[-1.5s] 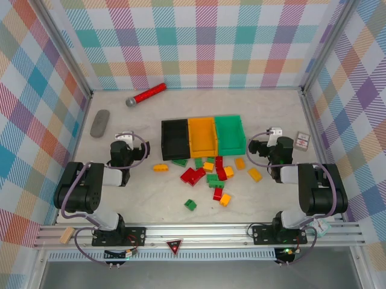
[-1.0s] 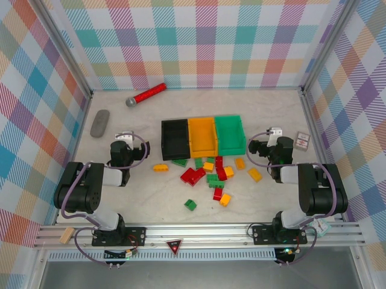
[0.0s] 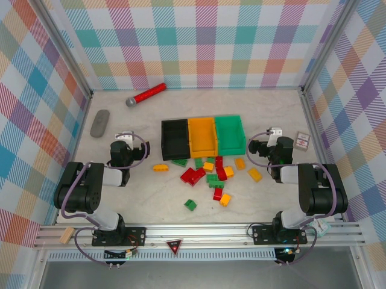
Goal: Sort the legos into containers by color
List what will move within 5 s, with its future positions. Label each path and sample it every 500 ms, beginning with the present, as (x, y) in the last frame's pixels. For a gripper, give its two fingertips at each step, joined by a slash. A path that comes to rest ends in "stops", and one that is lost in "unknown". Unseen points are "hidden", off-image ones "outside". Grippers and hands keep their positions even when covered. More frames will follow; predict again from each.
red lego brick: (198, 174) (198, 174) (198, 174) (198, 174) (198, 174) (198, 174) hidden hidden hidden hidden (207, 142)
robot's left gripper: (125, 143)/(144, 142) (125, 143)/(144, 142) (125, 143)/(144, 142) (118, 134)/(137, 129) (153, 158)/(170, 155) (188, 167)/(200, 173) (194, 173)/(202, 179) (196, 172)/(200, 176) (191, 153)/(196, 156) (182, 131)/(188, 133) (190, 129)/(205, 131)
robot's right gripper: (253, 139)/(272, 139) (253, 139)/(272, 139) (255, 137)/(274, 137) (256, 131)/(274, 135) (240, 143)/(257, 148) (242, 144)/(261, 149) stops

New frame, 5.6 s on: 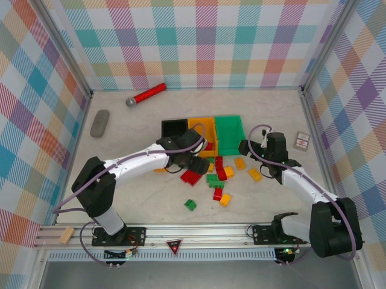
small yellow lego brick: (225, 200) (225, 200) hidden hidden hidden hidden hidden hidden hidden (229, 143) (229, 143)
robot's left gripper: (190, 161)/(203, 167) (215, 185)/(227, 194) (219, 193)/(230, 203) (221, 193)/(229, 200) (225, 198)/(231, 202) (224, 190)/(229, 194) (221, 139)/(226, 140) (224, 128)/(238, 132) (208, 148)/(223, 155) (211, 176)/(225, 187) (212, 178)/(223, 187)

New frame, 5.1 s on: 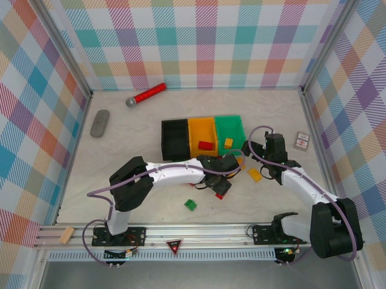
robot's left gripper: (213, 179)/(223, 187) (215, 178)/(224, 186) (215, 177)/(224, 185) (218, 182)/(224, 187) (220, 178)/(224, 182) (191, 144)/(195, 146) (169, 125)/(182, 127) (164, 135)/(180, 137) (157, 154)/(172, 153) (146, 159)/(159, 156) (147, 157)/(161, 154)
robot's right gripper: (246, 146)/(264, 152) (246, 147)/(264, 153) (245, 147)/(264, 153) (245, 147)/(264, 153) (245, 147)/(264, 153) (245, 147)/(264, 153) (245, 147)/(264, 153) (245, 147)/(264, 153) (244, 154)/(262, 160) (238, 165)/(254, 171) (222, 170)/(235, 170)

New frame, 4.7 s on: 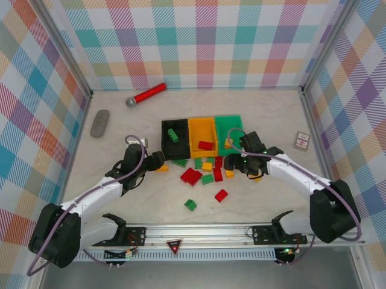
small yellow lego brick: (229, 172) (229, 172) hidden hidden (233, 132) stops
robot's left gripper: (146, 158)/(160, 155) (147, 158)/(161, 156) (148, 158)/(161, 155) (148, 158)/(162, 156) (149, 158)/(162, 155) (147, 159)/(161, 156) (140, 159)/(153, 154) (137, 161)/(148, 154) stops
robot's right gripper: (228, 165)/(244, 169) (224, 171)/(234, 171) (226, 157)/(232, 157) (227, 131)/(237, 131) (225, 139)/(241, 140) (229, 151)/(245, 152) (191, 159)/(206, 154) (159, 170)/(172, 162) (155, 171)/(168, 163) (154, 171)/(165, 164) (161, 174)/(165, 171)

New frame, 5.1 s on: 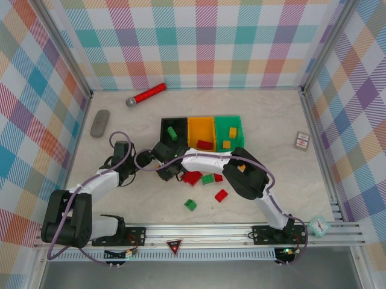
long yellow lego brick: (160, 166) (171, 160) hidden (222, 135) hidden (222, 135) (222, 135) (222, 135) (222, 135) hidden hidden
red lego brick: (218, 175) (218, 175) (218, 175) (218, 175) (218, 175) hidden hidden hidden hidden hidden (203, 138)
robot's left gripper: (136, 163)/(147, 156) (136, 163)/(148, 156) (138, 163)/(149, 156) (139, 163)/(150, 156) (145, 160)/(155, 154) (147, 159)/(157, 153) stops
robot's right gripper: (163, 174)/(166, 172) (174, 167)/(177, 165) (215, 143)/(219, 143) (218, 138)/(228, 140) (209, 157)/(219, 156) (214, 174)/(225, 172) (213, 174)/(221, 173) (217, 173)/(223, 172) (213, 161)/(219, 160) (197, 134)/(208, 133) (205, 147)/(216, 146)

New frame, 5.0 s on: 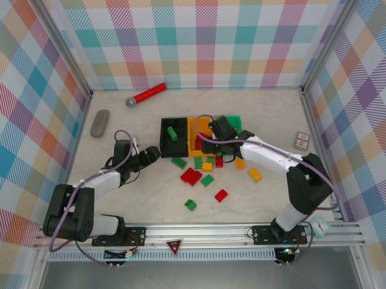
robot's left gripper: (149, 158)/(158, 152) (157, 158)/(167, 154) (159, 166)/(172, 165) (147, 174)/(161, 171) (165, 179)/(178, 179) (180, 174)/(193, 177) (180, 174)/(194, 178) (178, 175)/(193, 179) (174, 169)/(189, 171) (178, 170)/(191, 172) (181, 171)/(188, 172)
robot's right gripper: (204, 147)/(215, 145) (217, 156)/(229, 156) (230, 153)/(242, 153) (232, 158)/(243, 158) stops

